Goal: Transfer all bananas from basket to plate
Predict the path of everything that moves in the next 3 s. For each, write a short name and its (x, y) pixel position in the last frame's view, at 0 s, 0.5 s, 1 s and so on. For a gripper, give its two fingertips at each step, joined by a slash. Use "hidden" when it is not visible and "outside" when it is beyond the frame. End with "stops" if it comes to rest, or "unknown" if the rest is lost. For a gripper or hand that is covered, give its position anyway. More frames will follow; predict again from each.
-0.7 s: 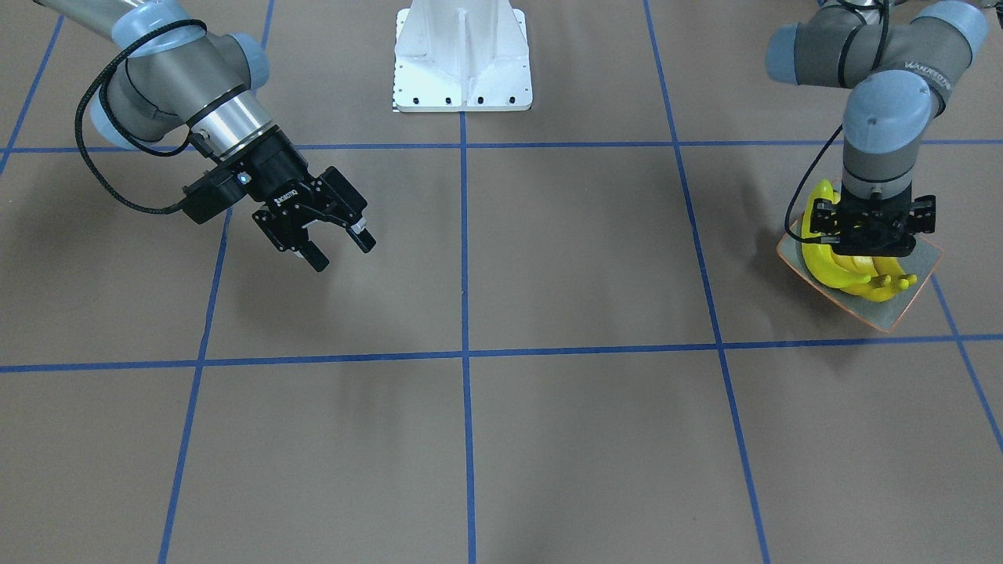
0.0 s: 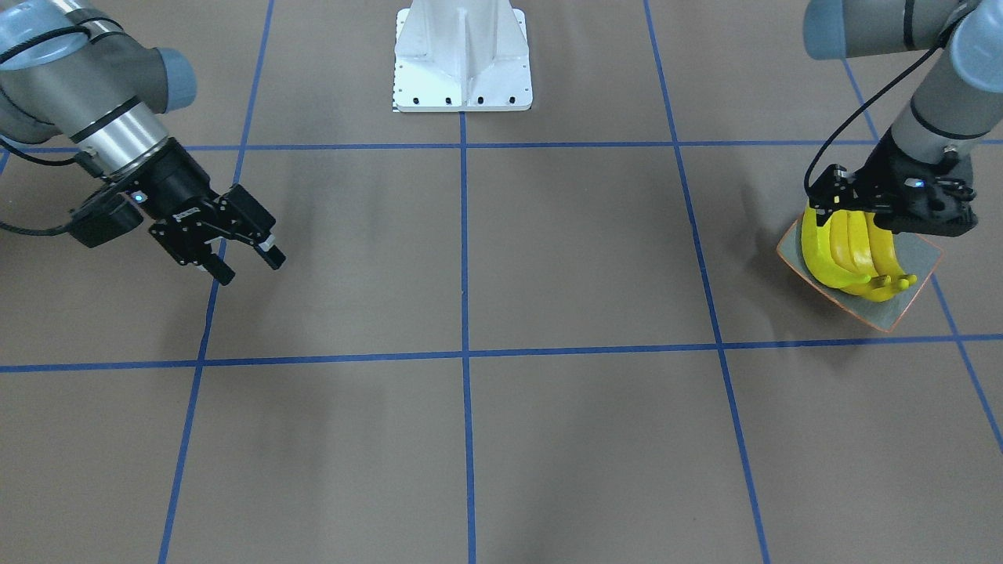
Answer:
robot's left gripper: (889, 229)/(820, 222) (933, 229)/(862, 219) outside/(936, 230) outside/(981, 233) outside/(985, 229) outside/(993, 229) outside
robot's right gripper: (279, 266)/(233, 281) (92, 264)/(34, 282) outside outside outside stops

